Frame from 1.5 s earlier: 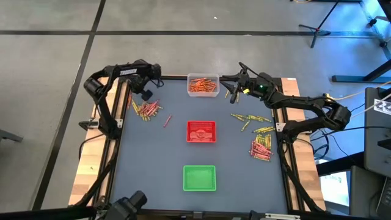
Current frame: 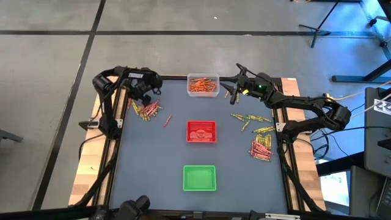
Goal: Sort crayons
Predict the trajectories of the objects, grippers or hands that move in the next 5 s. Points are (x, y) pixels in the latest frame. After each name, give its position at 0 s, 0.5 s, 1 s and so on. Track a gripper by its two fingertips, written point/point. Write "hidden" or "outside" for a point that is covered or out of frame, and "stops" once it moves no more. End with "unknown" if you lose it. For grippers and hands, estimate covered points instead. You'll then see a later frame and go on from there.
yellow crayon: (147, 116) (147, 116) (147, 116) (147, 116) (147, 116) hidden hidden (151, 109) hidden (156, 104) (161, 105)
robot's left gripper: (128, 97)/(128, 97) (131, 95)/(131, 95) (134, 98)/(134, 98) (140, 92)/(140, 92) (138, 98)/(138, 98) (127, 114)/(127, 114) (126, 113)/(126, 113) (127, 105)/(127, 105) (134, 94)/(134, 94) (135, 88)/(135, 88) (141, 79)/(141, 79)

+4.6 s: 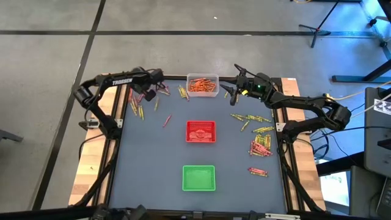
orange crayon: (130, 95) (130, 95) (130, 95) (130, 95) (130, 95) (130, 95) (131, 97) (131, 97) (134, 98) (137, 100) (137, 100)
robot's left gripper: (135, 87)/(135, 87) (142, 79)/(142, 79) (136, 78)/(140, 81) (133, 84)/(137, 87) (130, 85)/(132, 87) (132, 86)/(132, 86) (129, 90)/(129, 90) (129, 90)/(129, 90) (132, 94)/(132, 94) (137, 90)/(137, 90) (133, 89)/(135, 91)

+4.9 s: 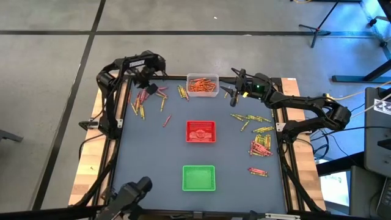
orange crayon: (137, 100) (137, 100) (137, 100) (137, 100) (137, 99) (135, 100) (137, 95) hidden hidden (199, 82) (200, 82)
robot's left gripper: (135, 87)/(137, 89) (135, 92)/(137, 94) (138, 94)/(140, 96) (137, 95)/(139, 97) (137, 98)/(140, 99) (139, 99)/(139, 99) (140, 92)/(140, 92) (168, 79)/(169, 79) (194, 74)/(194, 75) (200, 76)/(200, 77) (193, 74)/(194, 77)

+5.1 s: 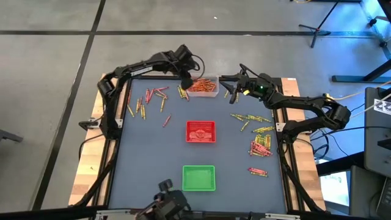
robot's left gripper: (188, 73)/(189, 76) (151, 72)/(153, 75) (139, 82)/(141, 85) (132, 88)/(132, 89) (131, 87)/(131, 87) (131, 88)/(131, 88) (131, 88)/(131, 89) (130, 91)/(130, 91) (135, 97)/(135, 97) (134, 91)/(135, 92) (127, 97)/(128, 100)

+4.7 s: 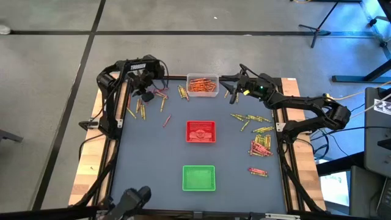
robot's left gripper: (130, 95)/(132, 97) (127, 99)/(128, 101) (125, 102)/(127, 104) (127, 102)/(129, 104) (123, 101)/(126, 102) (124, 103)/(126, 104) (128, 103)/(130, 104) (127, 102)/(129, 103) (129, 104)/(132, 105) stops

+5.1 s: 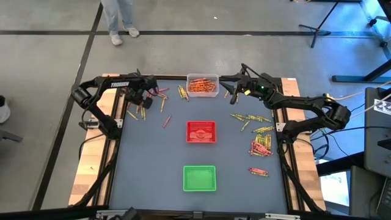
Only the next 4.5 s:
orange crayon: (129, 104) (130, 103) (130, 102) (130, 102) (130, 103) (130, 103) (131, 103) (131, 104) (134, 99) (135, 94)
robot's left gripper: (130, 102)/(133, 103) (145, 93)/(148, 95) (133, 92)/(134, 92) (131, 95)/(132, 96) (131, 95)/(131, 95) (132, 98)/(132, 98) (135, 95)/(137, 97) (131, 99)/(134, 101) stops
robot's right gripper: (220, 82)/(221, 76) (220, 81)/(221, 76) (219, 82)/(221, 77) (219, 82)/(221, 77) (219, 82)/(221, 77) (219, 82)/(221, 77) (219, 83)/(221, 78) (219, 83)/(221, 78) (216, 89)/(217, 83) (216, 89)/(217, 83)

